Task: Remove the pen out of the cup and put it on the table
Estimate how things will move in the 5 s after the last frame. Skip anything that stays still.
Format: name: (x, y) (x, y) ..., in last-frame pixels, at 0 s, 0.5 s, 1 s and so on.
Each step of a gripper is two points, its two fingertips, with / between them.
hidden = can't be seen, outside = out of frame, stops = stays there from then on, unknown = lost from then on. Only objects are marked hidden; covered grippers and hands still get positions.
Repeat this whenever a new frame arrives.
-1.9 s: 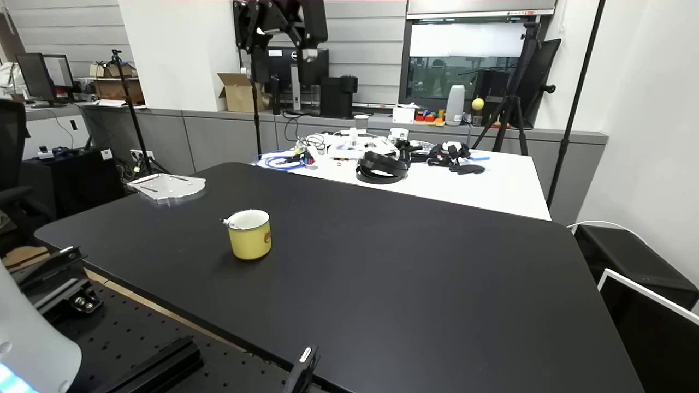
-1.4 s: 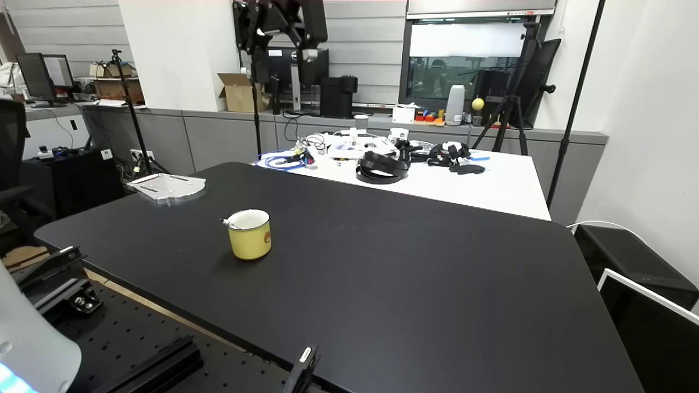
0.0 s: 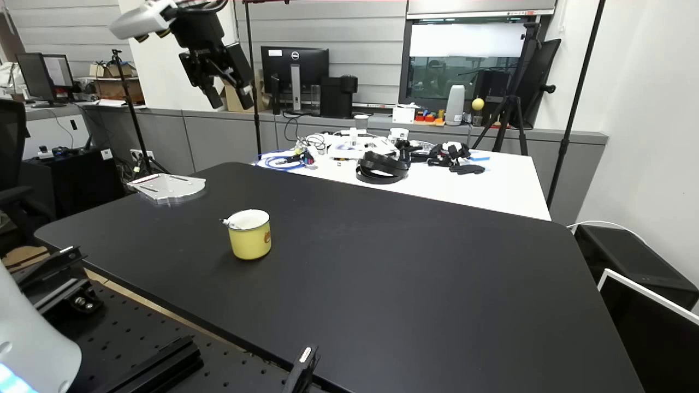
gripper: (248, 106)/(220, 106) (240, 129)/(212, 127) (238, 148)/(210, 144) (239, 147)/(210, 143) (239, 149)/(210, 145) (240, 167)/(212, 161) (242, 189)/(215, 181) (238, 204)/(212, 194) (237, 214)/(211, 202) (236, 221)/(210, 208) (233, 223)/(217, 215)

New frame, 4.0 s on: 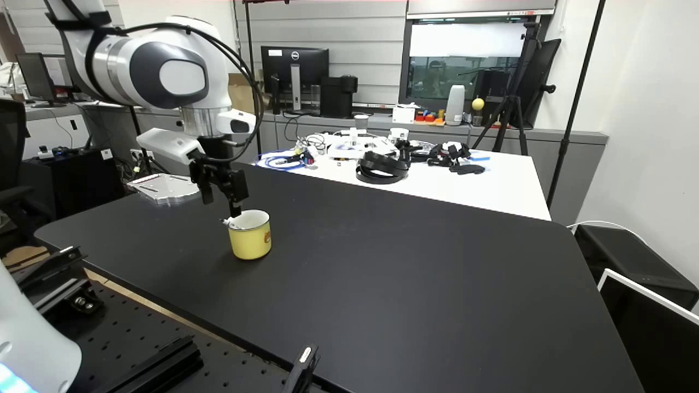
white pen with black grip: (239, 229) (239, 229) (239, 229) (241, 228) (242, 226) (245, 207) (240, 184) (228, 165) (222, 171) (220, 181) (220, 199)
gripper: (237, 214)/(211, 202) (236, 221)/(210, 208) (233, 223)/(217, 215) (230, 221)/(225, 218) (231, 218)/(227, 216) (234, 194)/(230, 192) (229, 168)/(224, 166) (219, 147)/(214, 145) (212, 159)/(206, 157) (213, 178)/(207, 177) (221, 208)/(215, 207)

